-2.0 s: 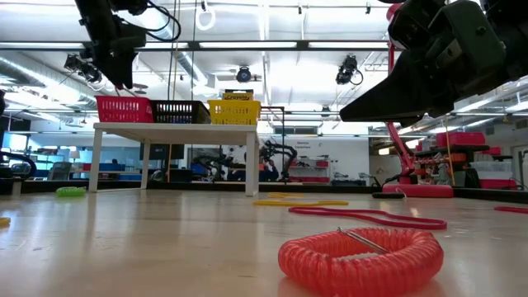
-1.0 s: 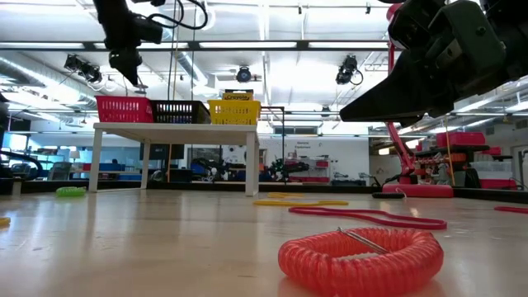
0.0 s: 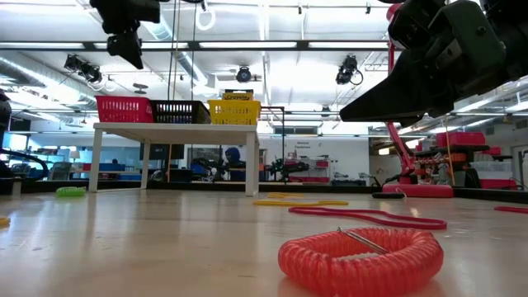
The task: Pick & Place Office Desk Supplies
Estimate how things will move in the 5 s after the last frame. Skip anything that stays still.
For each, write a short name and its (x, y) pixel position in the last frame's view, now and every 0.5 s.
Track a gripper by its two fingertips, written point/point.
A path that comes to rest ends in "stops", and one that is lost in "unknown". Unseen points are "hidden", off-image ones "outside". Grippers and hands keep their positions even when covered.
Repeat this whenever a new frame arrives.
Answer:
robot's left gripper: (140, 56)/(142, 69) (130, 64)/(131, 73) (137, 44)/(135, 41) (117, 28)/(116, 26) (119, 4)/(119, 3) (163, 63)/(161, 61) (194, 103)/(194, 102) (201, 101)/(201, 101) (196, 104)/(195, 103) (166, 149)/(157, 144) outside

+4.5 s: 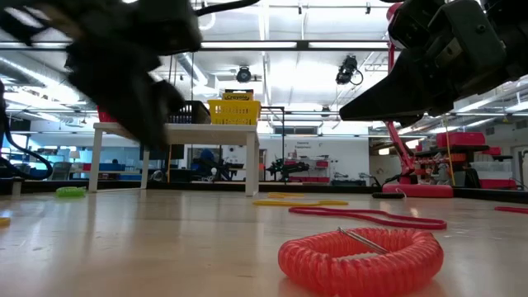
yellow elastic loop: (3, 221) (3, 221) (10, 202) (20, 170) (71, 123) (151, 73) (146, 76) (142, 82) hidden hidden hidden
robot's left gripper: (166, 149)/(157, 144) outside outside outside (86, 74)/(86, 74) (161, 33)/(161, 33) (160, 38)/(160, 38) (149, 49)/(149, 49) (136, 82)/(138, 82) (139, 59)/(147, 59) (149, 35)/(153, 33)

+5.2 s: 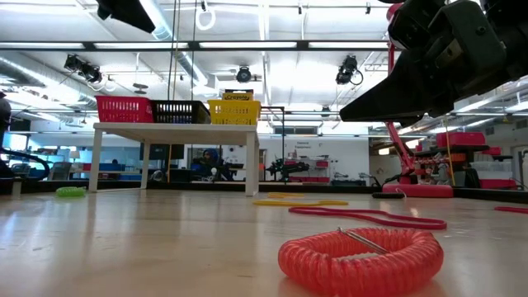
green coil wristband: (71, 192) (71, 192) (71, 192) (71, 192) (71, 192) (71, 193) (56, 194) (96, 171) (127, 140) (153, 95) (186, 57)
robot's left gripper: (153, 32)/(155, 30) (168, 43)/(169, 42) (179, 34)/(179, 33) (147, 106)/(147, 105) (86, 171)/(91, 171) (67, 189)/(73, 196) (63, 193)/(63, 194) (103, 155)/(103, 155) (133, 121)/(133, 121) (158, 76)/(158, 75) (192, 45)/(192, 45)

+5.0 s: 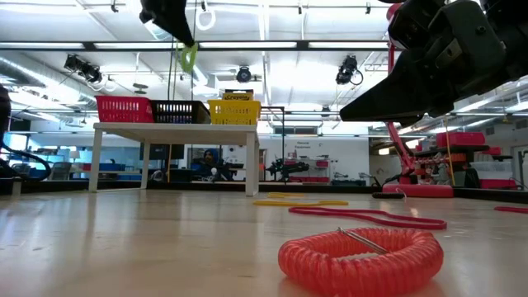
robot's left gripper: (192, 45)/(192, 45) (184, 72)/(185, 71) (185, 80)/(190, 79) (191, 39)/(193, 36) (205, 19)/(205, 18) (209, 61)/(209, 60) (219, 70)/(218, 69) (219, 71)/(219, 70) (226, 80)/(225, 79) (227, 83)/(226, 82) (225, 77)/(224, 76)
robot's right gripper: (343, 115)/(343, 115) (343, 115)/(343, 116) (343, 115)/(343, 116) (343, 115)/(343, 116) (343, 115)/(343, 115) (343, 115)/(343, 115) (343, 115)/(343, 115) (343, 115)/(343, 115) (330, 102)/(330, 103) (339, 110)/(339, 110) (396, 125)/(396, 126)

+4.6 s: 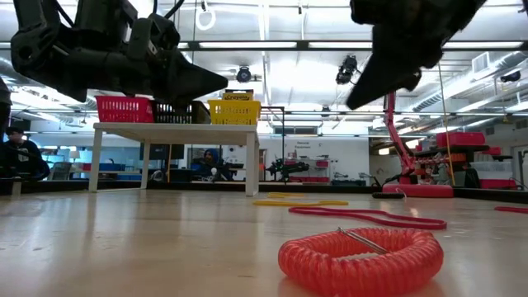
red elastic loop: (516, 210) (516, 210) (516, 210) (516, 210) (491, 193) (466, 177) (425, 157) (391, 157) (400, 165) (408, 163) (364, 141)
robot's left gripper: (227, 82)/(226, 81) (225, 77)/(224, 77) (224, 76)/(223, 75) (224, 76)/(223, 75) (224, 75)/(224, 74) (223, 72)/(222, 71) (222, 71)/(222, 70) (222, 70)/(222, 69) (222, 70)/(222, 69) (223, 67)/(221, 64) (273, 68)/(268, 50)
robot's right gripper: (349, 106)/(349, 107) (411, 126)/(411, 127) (473, 166)/(478, 168) outside (522, 210)/(522, 209) (433, 135)/(433, 135) (408, 109)/(408, 109) (365, 115)/(365, 115) (436, 147)/(436, 147) (400, 116)/(400, 116) (353, 80)/(353, 80)

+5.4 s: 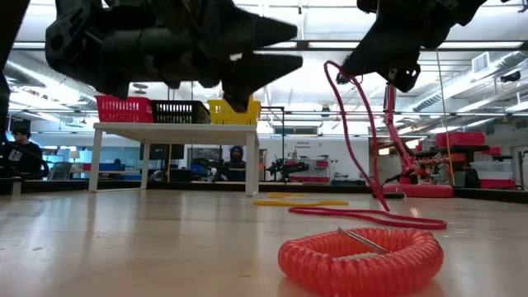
red elastic loop: (357, 134) (335, 132) (327, 130) (323, 128) (319, 125) (251, 114) (190, 80) (143, 66) (138, 78) (135, 94) hidden
robot's left gripper: (299, 61)/(294, 33) (298, 58)/(294, 27) (311, 38)/(308, 3) (308, 79)/(311, 55) (303, 72)/(303, 71) (253, 69)/(253, 68) (199, 34)/(199, 34) (155, 25)/(155, 25) (150, 58)/(151, 58) (137, 85)/(141, 84) (124, 91)/(131, 93)
robot's right gripper: (346, 73)/(346, 73) (328, 76)/(328, 76) (316, 61)/(316, 61) (314, 57)/(314, 57) (315, 55)/(315, 56) (333, 54)/(330, 69) (353, 102)/(353, 103) (358, 89)/(358, 89) (357, 79)/(356, 79) stops

